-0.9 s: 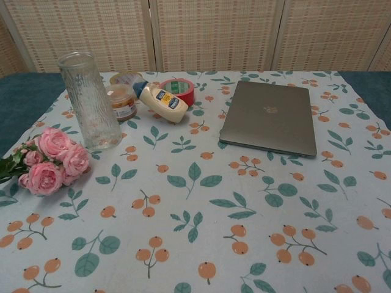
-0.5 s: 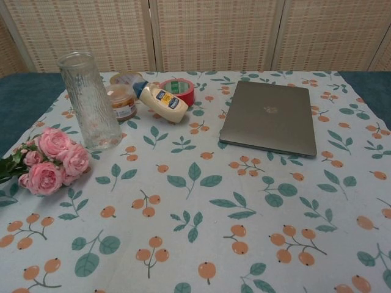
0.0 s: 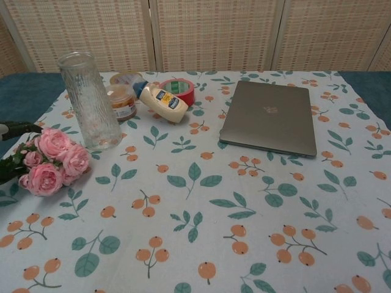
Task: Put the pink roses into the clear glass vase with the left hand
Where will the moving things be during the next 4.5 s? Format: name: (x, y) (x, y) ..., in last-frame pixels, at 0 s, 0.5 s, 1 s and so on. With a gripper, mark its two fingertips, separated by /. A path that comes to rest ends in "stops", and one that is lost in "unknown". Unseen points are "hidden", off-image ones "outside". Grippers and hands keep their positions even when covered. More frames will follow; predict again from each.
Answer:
pink rose bouquet: (48, 163) (50, 164) (42, 151) (5, 48) (56, 26) (65, 26) (65, 26) (52, 32) (51, 35) (46, 37)
left gripper: (43, 130)/(26, 169) (49, 132)/(32, 179) (44, 129)/(29, 162) outside outside outside (60, 6)/(67, 12) (62, 21)/(74, 30) (53, 30)/(77, 51) (20, 39)/(45, 65)

